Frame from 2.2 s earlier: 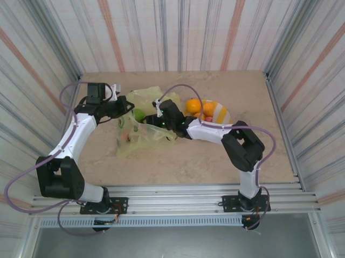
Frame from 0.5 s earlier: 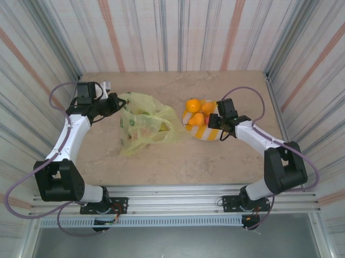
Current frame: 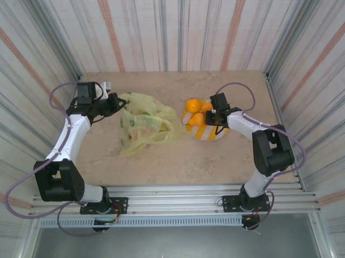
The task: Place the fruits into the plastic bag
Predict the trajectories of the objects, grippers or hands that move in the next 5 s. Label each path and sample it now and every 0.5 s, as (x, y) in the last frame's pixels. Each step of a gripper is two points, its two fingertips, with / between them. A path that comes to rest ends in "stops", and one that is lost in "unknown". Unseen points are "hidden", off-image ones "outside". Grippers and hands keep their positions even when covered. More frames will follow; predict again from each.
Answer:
yellow-green plastic bag: (150, 123) (150, 123) (150, 123) (150, 123) (151, 123) (148, 123) (143, 124) (145, 123) (148, 123) stops
small red fruit: hidden hidden hidden hidden (189, 125) (166, 129) (143, 126) (136, 134) stops
yellow-green pear: (162, 126) (162, 126) (162, 126) (162, 126) (163, 127) (163, 127) hidden (155, 123) stops
robot's right gripper: (208, 119)/(214, 120) (211, 119)/(213, 119) (212, 118)/(212, 118) (219, 117)/(219, 117) (193, 125)/(193, 125) (171, 124)/(171, 124) (148, 123)/(149, 123) (150, 124)/(155, 122) (160, 123)/(168, 121) (171, 124)/(179, 121) (200, 111)/(216, 112)

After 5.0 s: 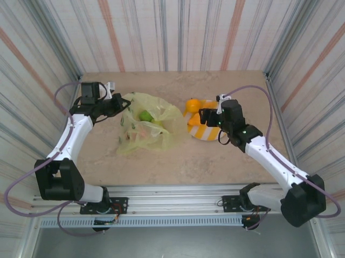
orange pear: (197, 119) (197, 119) (197, 119) (196, 119) (199, 121) (195, 123) (180, 128) (163, 123) (152, 115) (158, 111) (148, 114)
robot's right gripper: (200, 111)/(216, 112) (193, 116)/(210, 118) (192, 118)/(206, 119) (194, 117)/(205, 118) (196, 118)/(206, 119) (197, 123)/(207, 123) (177, 131)/(187, 127) (157, 127)/(167, 122) (149, 114)/(160, 110) (157, 110)/(168, 107) (144, 116)/(154, 114)

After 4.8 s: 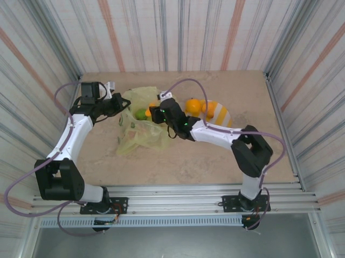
orange pear: (152, 110) (143, 120) (142, 128) (141, 132) stops
robot's right gripper: (151, 109)/(161, 106) (139, 123)/(151, 119) (149, 121)/(163, 117) (163, 128)/(175, 123) (185, 115)/(200, 112) (206, 113)/(225, 112) (203, 112)/(219, 111) (202, 112)/(217, 111) (203, 109)/(216, 109) stops

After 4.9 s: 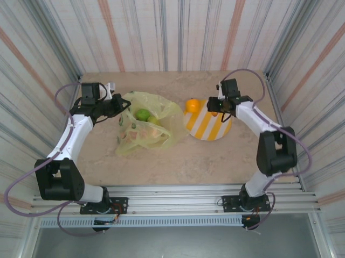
oval orange fruit: (214, 109) (187, 120) (166, 124) (151, 122) (146, 126) (145, 129) (147, 131) (151, 131) stops
robot's right gripper: (207, 106)/(219, 106) (179, 124)/(189, 120) (161, 131)/(170, 125) (142, 123)/(151, 117) (134, 125)/(145, 120) (137, 124)/(150, 119) (148, 128)/(161, 123) (164, 122)/(178, 116) (190, 106)/(207, 105) (189, 104)/(206, 105) (186, 104)/(203, 105)

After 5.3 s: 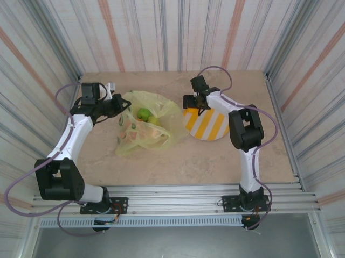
round orange: (193, 106) (194, 106) (192, 109) (183, 118) (170, 119) (153, 116) (142, 114) (139, 114) (140, 119) (141, 123) (143, 122)
robot's right gripper: (185, 105)/(202, 105) (186, 105)/(200, 105) (193, 103)/(206, 104) (181, 117)/(194, 114) (166, 129)/(178, 123) (146, 125)/(157, 118) (133, 117)/(145, 112) (129, 116)/(142, 113) (134, 115)/(149, 112) (142, 116)/(157, 112) (154, 122)/(169, 114)

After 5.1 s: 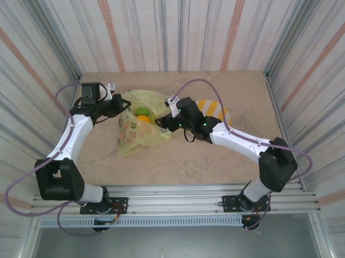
yellow-green plastic bag: (147, 120) (149, 121) (149, 119) (148, 118) (151, 115) (152, 117) (154, 117) (155, 116) (155, 111) (153, 105) (152, 106)
small red fruit: (132, 135) (132, 135) (133, 136) (134, 137) (139, 135) hidden hidden hidden hidden (144, 128) (144, 130)
round orange: (143, 122) (143, 122) (144, 123) (144, 124) (148, 120) (149, 118) (150, 120) (150, 121) (150, 117) (152, 111) (160, 109)
bright green fruit: (142, 113) (143, 113) (146, 113) (150, 113) (158, 111) (159, 111) (159, 111) (159, 111) (165, 111) (174, 112) (175, 114)
yellow-green pear: (153, 119) (153, 120) (154, 121) (155, 123) (161, 123) (162, 123) (163, 124) (163, 123) (165, 121) (167, 119) (168, 122)
robot's left gripper: (130, 104)/(130, 104) (130, 104)/(130, 104) (130, 104)/(130, 104) (131, 104)/(132, 104) (135, 88)/(138, 86) (114, 107)/(128, 101) (125, 148)/(138, 145) (138, 147)/(148, 145) (138, 125)/(138, 125) (122, 103)/(122, 103) (124, 109)/(124, 109)
robot's right gripper: (157, 121)/(172, 113) (177, 110)/(193, 102) (172, 105)/(175, 104) (170, 108)/(170, 108) (175, 109)/(175, 109) (176, 108)/(176, 108) (179, 107)/(179, 107) (179, 107)/(179, 107) (180, 101)/(180, 101) (184, 82)/(184, 82) (179, 89)/(179, 89)

